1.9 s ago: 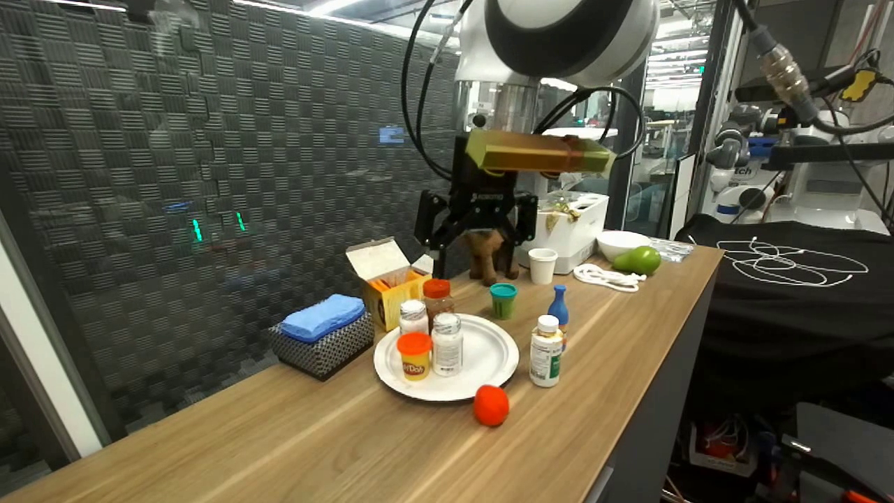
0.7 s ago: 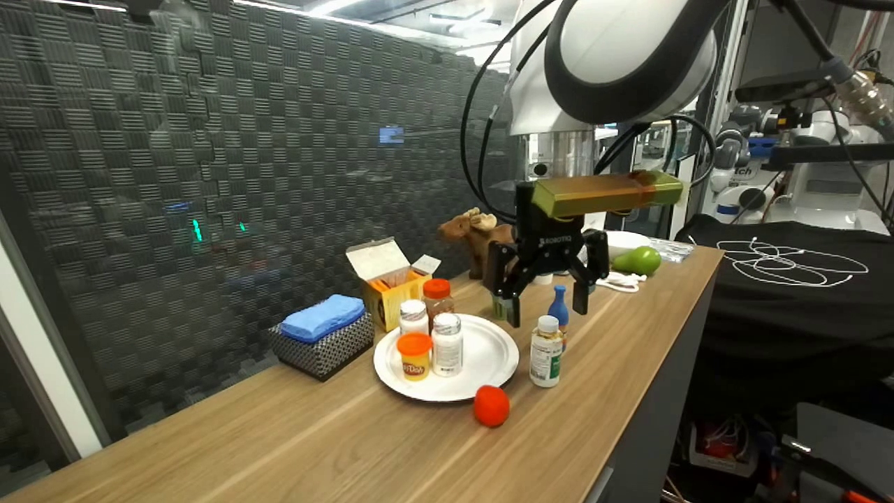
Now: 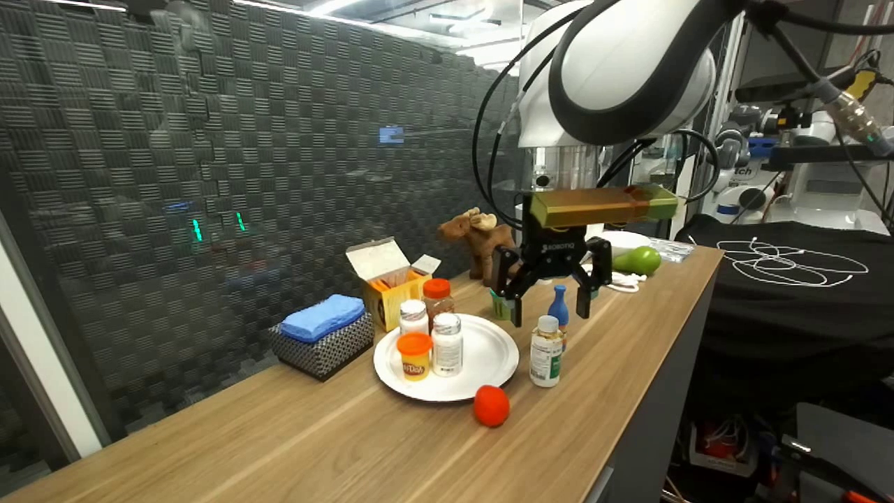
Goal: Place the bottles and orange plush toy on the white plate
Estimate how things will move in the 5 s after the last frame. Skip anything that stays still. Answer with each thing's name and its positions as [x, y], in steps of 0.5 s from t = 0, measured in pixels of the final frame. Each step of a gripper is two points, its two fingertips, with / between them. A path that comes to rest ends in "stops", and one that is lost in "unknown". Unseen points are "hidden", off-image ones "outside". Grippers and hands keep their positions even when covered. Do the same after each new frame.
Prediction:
white bottle with green label: [546, 352] [546, 352] [543, 351] [513, 310] [490, 300] [475, 310] [462, 326] [446, 327] [437, 328] stops
gripper: [580, 317]/[519, 325] [574, 329]/[525, 335] [557, 330]/[538, 333] [533, 297]/[514, 299] [499, 272]/[481, 275] [488, 297]/[470, 300] [472, 306]/[454, 308] [453, 312]/[436, 314] [454, 308]/[420, 314] [465, 272]/[411, 276] [513, 254]/[465, 255]

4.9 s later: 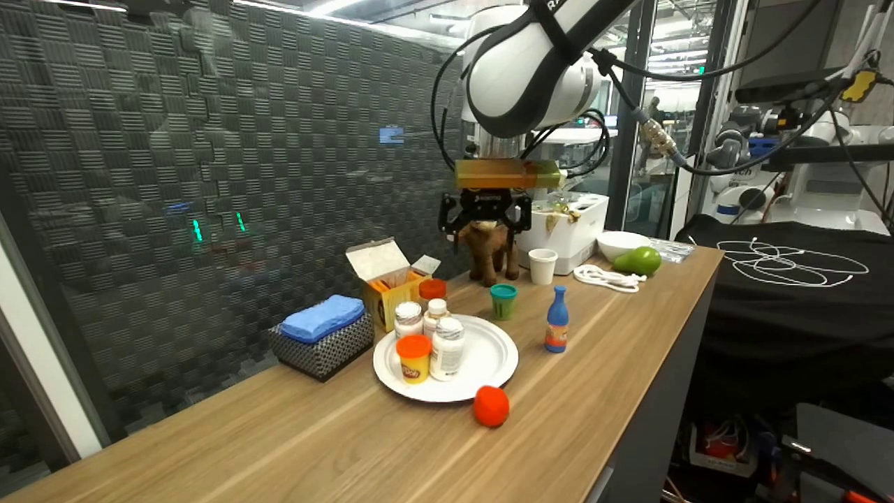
green tub with teal lid: [503, 300] [503, 300] [503, 300] [503, 299] [475, 286] [448, 273] [459, 284] [463, 285] [467, 277] [471, 279] [486, 313]
gripper: [507, 252]/[458, 253] [532, 276]/[485, 279] [533, 290]/[486, 293] [519, 293]/[492, 295] [493, 271]/[466, 273] [464, 268]/[435, 270] [475, 277]/[446, 279] [481, 279]/[451, 282] [489, 270]/[460, 273] [485, 266]/[458, 273] [501, 305]/[479, 318]

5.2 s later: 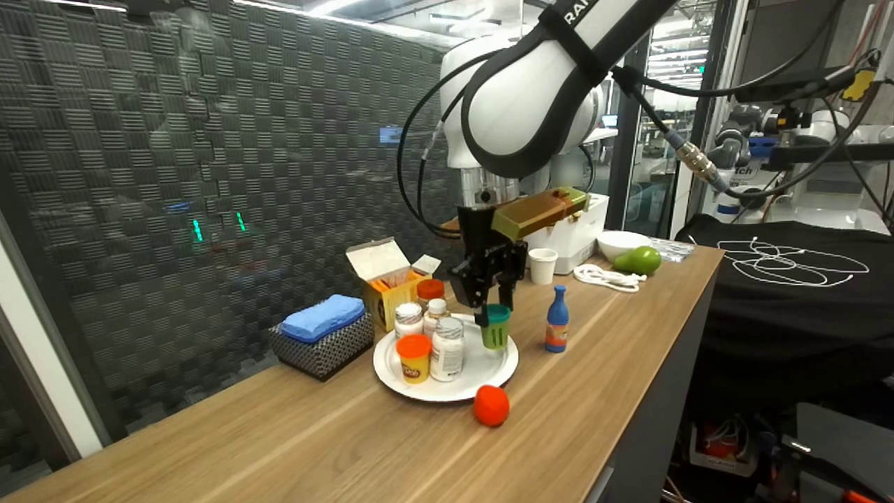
green tub with teal lid: [494, 326] [490, 324] [474, 328] [470, 323] stops
gripper: [506, 311]/[484, 325] [506, 310]/[483, 322] [486, 314]/[462, 324] [482, 308]/[459, 319] [485, 298]/[445, 318] [480, 276]/[438, 292] [478, 234]/[429, 245] [501, 272]/[447, 294] [503, 275]/[450, 302] [517, 327]/[466, 360] [555, 381]/[506, 419]

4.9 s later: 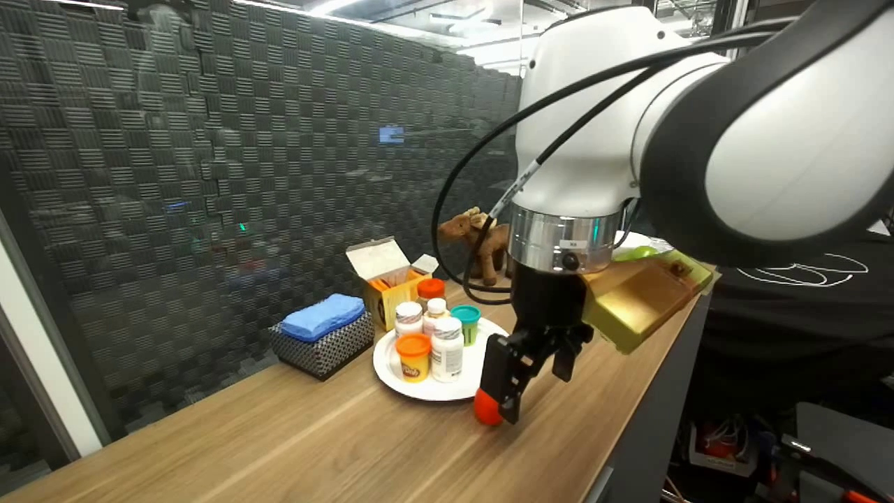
orange plush toy: [490, 405] [491, 406] [497, 402] [496, 409] [500, 408] [504, 388] [499, 321] [492, 328] [487, 339] stops
gripper: [558, 379]/[509, 417] [550, 395]/[501, 429] [522, 397]/[472, 426] [505, 410]/[470, 431] [505, 431]/[478, 447] [510, 400]/[481, 407] [507, 328]/[481, 328] [498, 341]/[471, 341] [502, 343]/[472, 343] [509, 325]/[457, 322] [522, 262]/[470, 257]

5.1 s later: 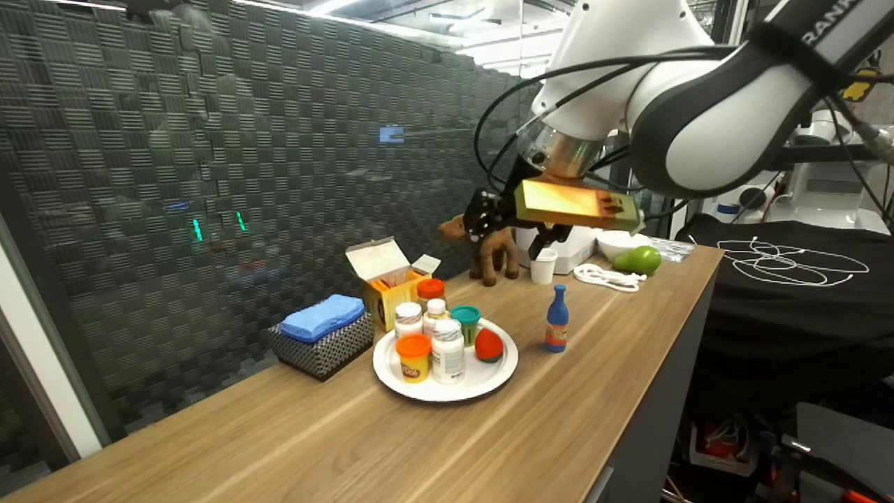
blue toy bottle: [556, 321] [556, 321] [556, 321] [556, 321] [556, 321] [555, 321] [553, 314] [530, 316] [500, 332] [480, 339] [473, 337]
gripper: [530, 256]/[477, 252] [582, 269]/[522, 281] [582, 276]/[529, 288] [574, 285]/[523, 296] [577, 292]/[527, 303] [563, 305]/[542, 310] [559, 299]/[543, 302] [536, 297]/[520, 301] [505, 314]/[488, 319] [486, 321]/[469, 326] [479, 320]/[462, 324]

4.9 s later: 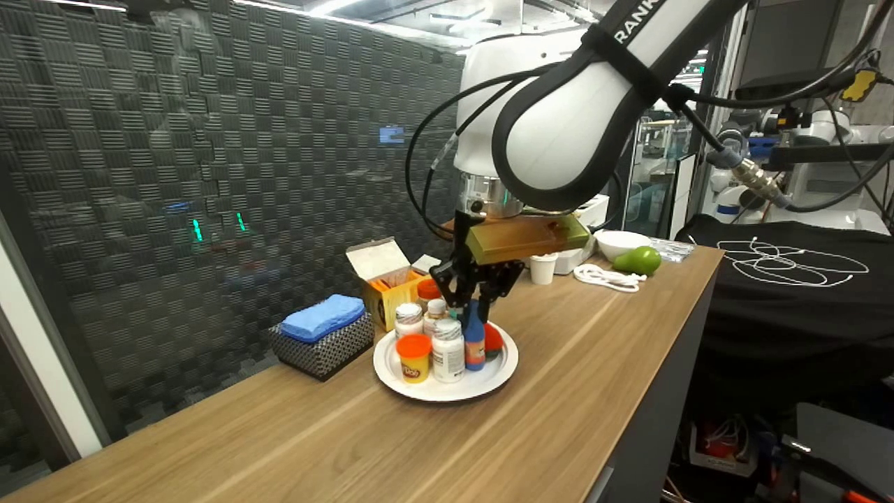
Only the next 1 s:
gripper: [480, 321]/[463, 325] [486, 316]/[452, 325] [489, 296]/[437, 308]

